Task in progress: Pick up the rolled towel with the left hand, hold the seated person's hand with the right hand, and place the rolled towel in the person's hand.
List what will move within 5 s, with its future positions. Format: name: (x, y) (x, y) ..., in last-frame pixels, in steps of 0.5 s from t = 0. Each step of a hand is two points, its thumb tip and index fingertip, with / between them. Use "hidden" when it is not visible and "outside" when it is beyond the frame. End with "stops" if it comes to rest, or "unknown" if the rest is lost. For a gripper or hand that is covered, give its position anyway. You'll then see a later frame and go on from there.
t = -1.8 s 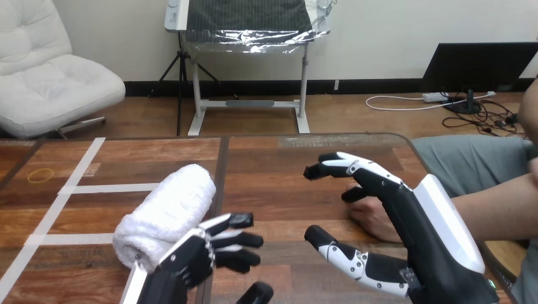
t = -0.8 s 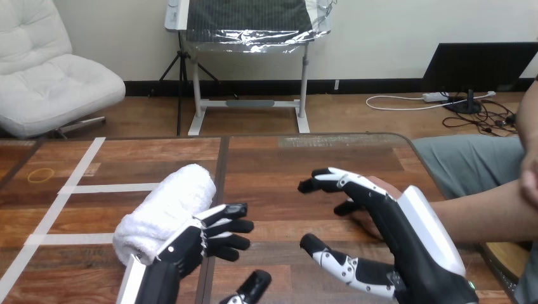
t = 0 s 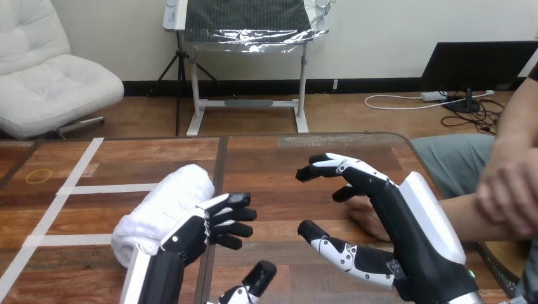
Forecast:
left robot hand: (270, 266)/(250, 198) (267, 267)/(247, 200) (264, 265)/(242, 199) (268, 266)/(245, 196) (274, 267)/(252, 188) (274, 267)/(244, 171) (260, 259)/(215, 150) (243, 239)/(184, 131) (226, 213)/(157, 112) (210, 186)/(130, 93) (214, 180)/(147, 101)
right robot hand: (301, 225)/(298, 175) (301, 228)/(297, 179) (303, 230)/(299, 182) (309, 234)/(304, 186) (313, 238)/(309, 188) (316, 244)/(312, 193) (318, 250)/(314, 197) (318, 247)/(313, 194) (316, 240)/(311, 188) (314, 233)/(308, 182) (318, 227)/(312, 179)
human hand on the right: (535, 168)/(528, 231) (520, 182)/(499, 232) (531, 174)/(502, 199) outside outside outside (496, 185)/(475, 193) (488, 173)/(467, 181) (475, 153)/(453, 160) (461, 134)/(439, 139) outside

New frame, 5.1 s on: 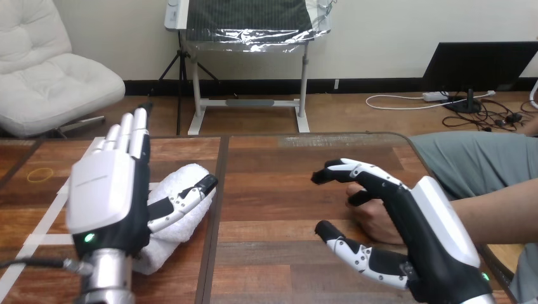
rolled white towel: (164, 218) (164, 218) (164, 218) (164, 218) (164, 218) (159, 216) (155, 214) (153, 213) (148, 213) (149, 216) (151, 219)
left robot hand: (215, 179)/(150, 103) (221, 185)/(165, 118) (227, 196)/(173, 140) (226, 210)/(172, 156) (216, 227)/(165, 172) (205, 233)/(161, 178) (196, 236)/(156, 180) (187, 232)/(159, 184) (173, 230)/(156, 185) (172, 234)/(156, 185) (174, 239)/(158, 185)
right robot hand: (319, 226)/(313, 179) (332, 228)/(328, 180) (342, 230)/(338, 180) (343, 229)/(340, 180) (341, 225)/(337, 176) (341, 226)/(337, 179) (341, 226)/(337, 180) (341, 227)/(337, 180) (341, 227)/(336, 181) (340, 228)/(336, 183) (340, 229)/(335, 186)

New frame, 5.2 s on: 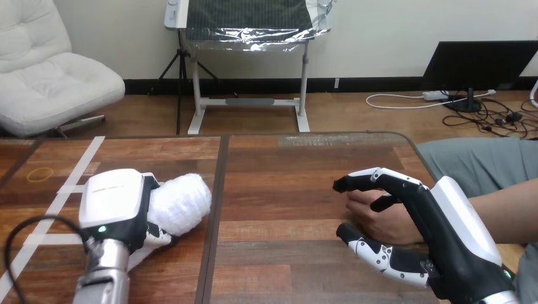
rolled white towel: (153, 221) (162, 222) (180, 224) (205, 229) (226, 228) (243, 220) (252, 198) (254, 190) (253, 191) (250, 191) (245, 194)
left robot hand: (176, 239)/(160, 185) (188, 235)/(166, 184) (208, 234)/(176, 187) (234, 238)/(193, 191) (256, 239)/(210, 190) (275, 234)/(224, 180) (286, 216)/(228, 156) (290, 208)/(227, 150) (289, 210)/(226, 151) (285, 209)/(222, 151) (281, 211)/(218, 153)
right robot hand: (340, 229)/(335, 186) (339, 230)/(335, 186) (339, 230)/(335, 186) (339, 230)/(335, 183) (340, 231)/(337, 181) (346, 229)/(344, 173) (362, 220)/(362, 157) (376, 217)/(374, 149) (381, 222)/(379, 144) (383, 223)/(382, 142) (393, 229)/(388, 148)

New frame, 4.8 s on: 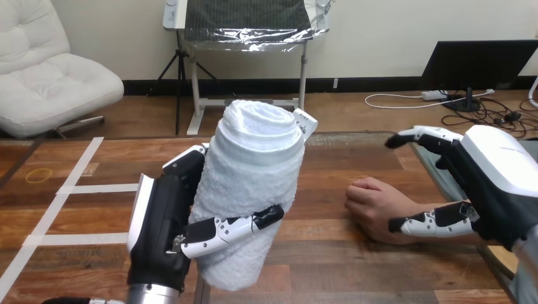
rolled white towel: (246, 194) (243, 194) (237, 196) (230, 197) (228, 198) (226, 200) (224, 202) (221, 202) (220, 203) (217, 207) (215, 207)
left robot hand: (282, 211)/(219, 153) (279, 212)/(216, 153) (272, 212)/(210, 154) (266, 212)/(203, 155) (264, 215)/(202, 156) (262, 217)/(200, 158) (260, 218)/(198, 160) (256, 218)/(196, 160) (254, 220)/(194, 161) (252, 223)/(192, 164) (250, 223)/(190, 164)
right robot hand: (389, 225)/(387, 144) (401, 238)/(391, 155) (414, 237)/(403, 157) (426, 249)/(409, 172) (433, 253)/(414, 177) (438, 257)/(418, 184) (440, 262)/(421, 191) (442, 261)/(426, 195) (443, 258)/(429, 196) (444, 258)/(431, 198) (440, 259)/(430, 202)

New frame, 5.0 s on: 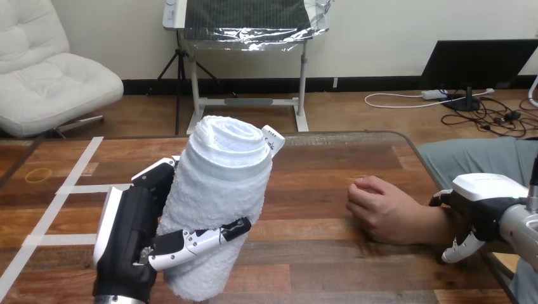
rolled white towel: (215, 207) (211, 207) (210, 206) (213, 199) (218, 191) (224, 185) (233, 177) (246, 169) (255, 162) (260, 165) (267, 168)
left robot hand: (250, 223)/(190, 164) (245, 223)/(186, 164) (245, 222)/(185, 163) (247, 217)/(189, 157) (250, 208)/(197, 151) (255, 200)/(205, 147) (262, 191)/(216, 141) (274, 183)/(230, 133) (284, 177)/(240, 127) (289, 179)/(247, 130) (295, 182)/(254, 132)
right robot hand: (440, 259)/(430, 202) (440, 261)/(432, 205) (438, 261)/(434, 206) (439, 261)/(436, 205) (441, 259)/(438, 204) (442, 256)/(440, 202) (442, 254)/(440, 201) (440, 251)/(440, 196) (438, 245)/(439, 191) (436, 241)/(437, 186) (429, 235)/(432, 180)
human hand on the left: (354, 181)/(349, 196) (354, 181)/(348, 196) (355, 181)/(349, 196) (355, 181)/(350, 196) (354, 182)/(349, 196) (354, 183)/(348, 196) (353, 184)/(342, 196) (351, 181)/(332, 197) (351, 175)/(333, 197) (349, 169)/(335, 193) (341, 162)/(331, 186)

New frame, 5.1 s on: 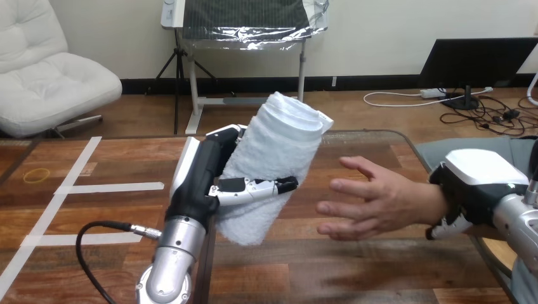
rolled white towel: (269, 168) (278, 167) (285, 162) (297, 161) (299, 159) (298, 159) (300, 161) (303, 162) (304, 162) stops
left robot hand: (297, 182)/(256, 133) (304, 183)/(265, 132) (309, 178)/(271, 126) (323, 178)/(284, 126) (327, 175)/(285, 123) (328, 175)/(285, 123) (330, 176)/(287, 126) (333, 177)/(290, 127) (335, 178)/(291, 128) stops
right robot hand: (427, 234)/(431, 179) (414, 225)/(420, 168) (404, 217)/(409, 159) (396, 208)/(400, 150) (392, 203)/(396, 144) (392, 200)/(395, 142) (394, 200)/(397, 141) (396, 200)/(399, 141) stops
human hand on the left: (340, 160)/(330, 184) (330, 147)/(322, 163) (331, 139)/(318, 153) (337, 135)/(315, 144) (337, 131)/(308, 135) (336, 129)/(303, 131) (336, 129)/(303, 132) (338, 130)/(305, 134) stops

